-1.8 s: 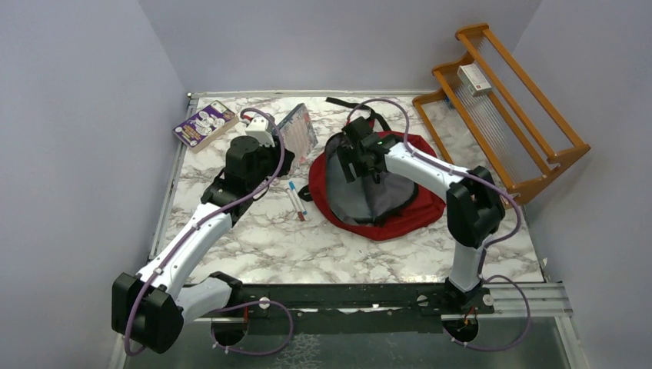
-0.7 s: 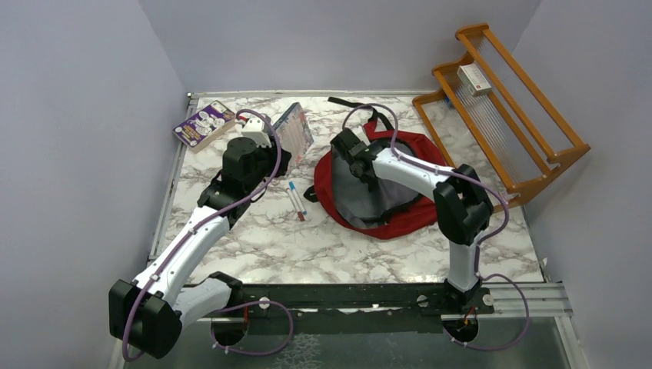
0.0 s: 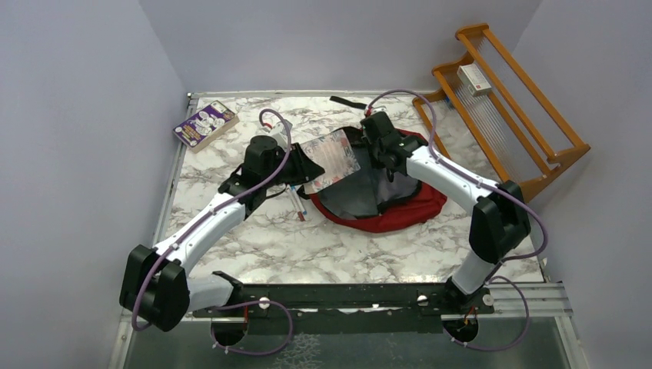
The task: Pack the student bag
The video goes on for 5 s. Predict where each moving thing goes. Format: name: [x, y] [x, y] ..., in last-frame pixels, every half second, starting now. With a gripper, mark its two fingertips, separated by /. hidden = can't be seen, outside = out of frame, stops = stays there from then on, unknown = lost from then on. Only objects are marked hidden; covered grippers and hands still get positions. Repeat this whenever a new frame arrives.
red backpack with grey lining: [377, 180] [371, 180] [367, 179] [365, 178] [364, 178] [364, 179] stops
pale floral book: [328, 160] [339, 161] [350, 164] [361, 168] [370, 166] [374, 169] [374, 171] [372, 170] [372, 171] hidden hidden
robot's left gripper: [320, 170]/[324, 169] [332, 175]/[336, 173] [345, 171]/[347, 170] [357, 174]/[360, 173] [370, 171]/[373, 170] [372, 176]/[377, 173] [365, 180]/[380, 174] [349, 172]/[371, 170] [332, 166]/[356, 169] [287, 153]/[312, 152] [233, 119]/[260, 113]
robot's right gripper: [378, 159]/[378, 159] [374, 154]/[374, 154] [373, 153]/[373, 153] [369, 152]/[369, 152] [367, 155]/[367, 155] [368, 158]/[368, 158] [368, 158]/[368, 158] [368, 158]/[368, 158] [368, 159]/[368, 159] [358, 165]/[367, 163] [357, 171]/[369, 167]

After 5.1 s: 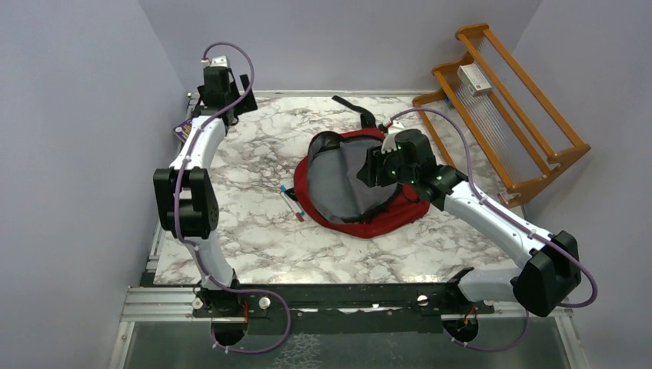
purple book: [206, 125] [206, 125] [206, 125] [206, 125] [205, 127] [202, 131] [201, 136] [200, 139] stops
robot's left gripper: [222, 108]/[249, 102] [199, 90]/[223, 80] [203, 108]/[226, 98] [204, 112]/[226, 103] [207, 119]/[225, 111] [213, 129]/[226, 124] [217, 148]/[231, 144] [227, 146]/[250, 146] [220, 146]/[238, 147] [224, 147]/[227, 147] [227, 147]/[228, 147]
robot's right gripper: [358, 175]/[369, 171] [360, 181]/[372, 178] [358, 187]/[371, 184] [354, 189]/[366, 185] stops

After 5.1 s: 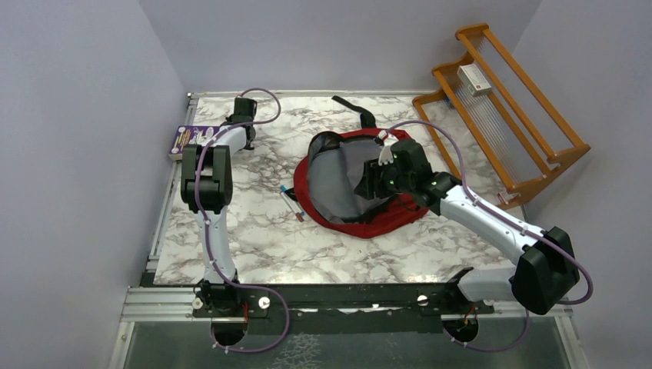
purple book: [199, 142] [236, 144] [258, 166] [261, 170] [261, 170] [261, 170] [261, 170] [260, 170] [258, 170] [264, 164] [267, 162]
robot's left gripper: [228, 147]/[229, 147] [263, 151]/[264, 152] [280, 175]/[281, 175] [272, 165]/[279, 167] [242, 160]/[258, 156] [226, 181]/[248, 165] [230, 186]/[248, 168] [235, 187]/[252, 168] [239, 190]/[255, 171] [244, 171]/[261, 154] [243, 177]/[263, 161]
robot's right gripper: [355, 191]/[366, 187] [355, 191]/[367, 188] [355, 190]/[367, 188] [354, 188]/[365, 185] [343, 166]/[354, 163] [293, 150]/[303, 145] [271, 162]/[281, 157] [272, 165]/[283, 158] [273, 172]/[284, 166] [277, 175]/[289, 168] [283, 172]/[295, 167]

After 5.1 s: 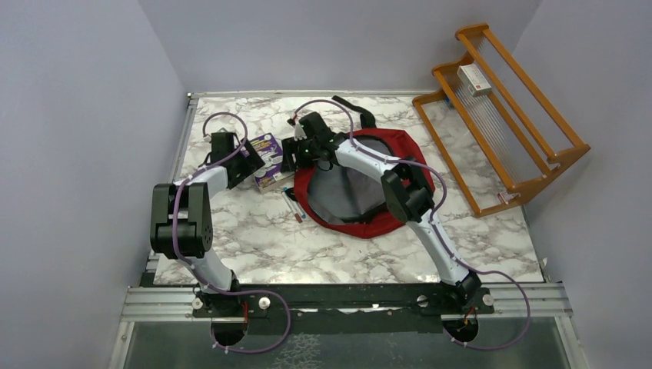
purple book: [268, 162] [270, 160] [271, 158] [270, 160] [269, 163] [269, 163] [269, 163] [267, 159] [286, 133] [323, 112] [361, 157]
robot's left gripper: [244, 178]/[264, 164] [254, 175]/[261, 169] [258, 169]/[258, 169] [259, 171]/[259, 171] [259, 176]/[259, 176] [259, 176]/[259, 176] [259, 176]/[259, 176] [258, 175]/[259, 175] [232, 145]/[248, 132] [257, 116]/[279, 117] [314, 137]/[327, 156]
robot's right gripper: [283, 171]/[295, 167] [284, 170]/[296, 167] [287, 167]/[299, 166] [287, 163]/[297, 167] [287, 164]/[295, 169] [287, 166]/[291, 169] [285, 166]/[289, 169] [283, 167]/[286, 169] [280, 120]/[283, 121] [339, 125]/[344, 123] [379, 170]/[383, 166]

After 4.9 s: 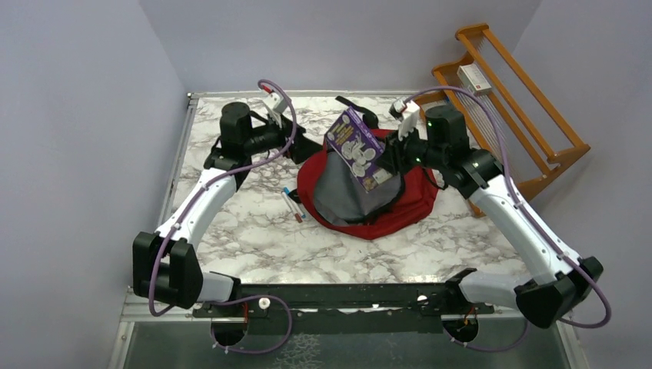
purple book: [361, 149] [360, 187] [353, 200] [353, 198] [353, 194] [352, 185] [328, 150] [290, 117] [277, 118] [270, 121] [271, 123]
robot's left gripper: [306, 129]/[322, 145] [324, 152]/[328, 183] [337, 175]/[334, 194] [340, 182]/[336, 197] [340, 189]/[339, 193] [340, 182]/[340, 186] [314, 142]/[318, 145] [281, 127]/[286, 128] [265, 127]/[271, 127] [263, 134]/[268, 133] [263, 136]/[268, 135]
robot's right gripper: [375, 161]/[380, 157] [381, 195]/[383, 190] [375, 203]/[376, 198] [376, 201]/[377, 196] [375, 195]/[376, 190] [382, 183]/[391, 163] [388, 160]/[405, 148] [362, 170]/[382, 158] [349, 174]/[369, 162] [346, 175]/[364, 163] [354, 171]/[361, 165]

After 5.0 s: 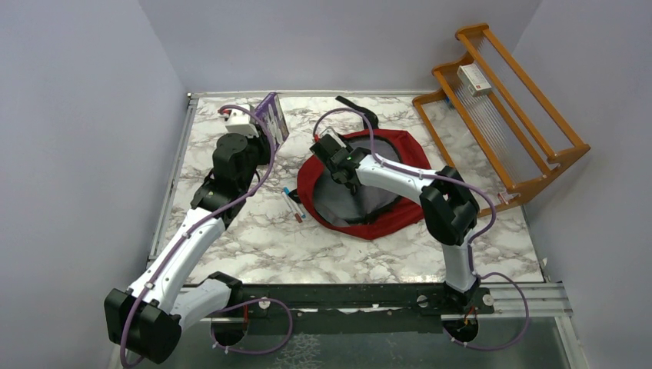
purple book: [271, 123] [282, 132] [296, 143] [322, 161] [333, 159] [352, 160] [364, 157] [373, 156] [376, 159] hidden hidden
robot's left gripper: [263, 136]/[268, 135] [266, 137]/[272, 137] [291, 148]/[296, 147] [312, 163]/[315, 160] [324, 161]/[327, 158] [345, 163]/[348, 160] [361, 160]/[363, 158] [374, 161]/[376, 158] [376, 165]/[381, 160] [372, 167]/[384, 158] [364, 165]/[383, 157]
robot's right gripper: [354, 171]/[361, 165] [360, 163]/[360, 163] [367, 152]/[367, 152] [367, 147]/[367, 147] [365, 146]/[365, 146] [363, 144]/[363, 144] [363, 141]/[363, 141] [364, 143]/[364, 143] [368, 149]/[368, 149] stops

